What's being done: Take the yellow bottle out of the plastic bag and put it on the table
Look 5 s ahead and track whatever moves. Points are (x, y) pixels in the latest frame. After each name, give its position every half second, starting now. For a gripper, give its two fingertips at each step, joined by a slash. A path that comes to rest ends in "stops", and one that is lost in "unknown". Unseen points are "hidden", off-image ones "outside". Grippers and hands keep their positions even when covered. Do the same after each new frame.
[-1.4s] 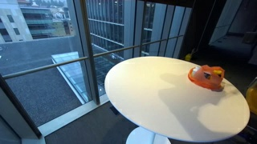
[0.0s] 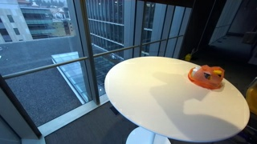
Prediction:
gripper: outside (245, 59)/(237, 62) (238, 61)/(227, 63) (240, 63)/(226, 64) (240, 64)/(226, 65) (239, 67)/(224, 67) (233, 69)/(218, 70) (230, 71)/(215, 71) (228, 72)/(213, 72) (222, 73)/(215, 73) (223, 71)/(216, 71)

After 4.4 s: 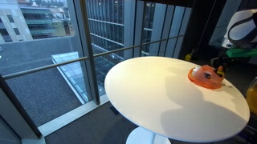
yellow-capped bottle: (217, 78) (217, 78) (221, 71) (222, 66) (215, 67) (207, 76) (202, 83) (198, 90) stops
gripper: (223, 73)/(215, 73) (223, 72)/(215, 72) (228, 67)/(220, 67) (229, 59)/(222, 60) (221, 57)/(214, 58) (213, 69)/(207, 71) (204, 79)/(199, 81) (204, 80)/(196, 84) (215, 75)/(203, 81) (242, 62)/(231, 69) (255, 47)/(249, 53)

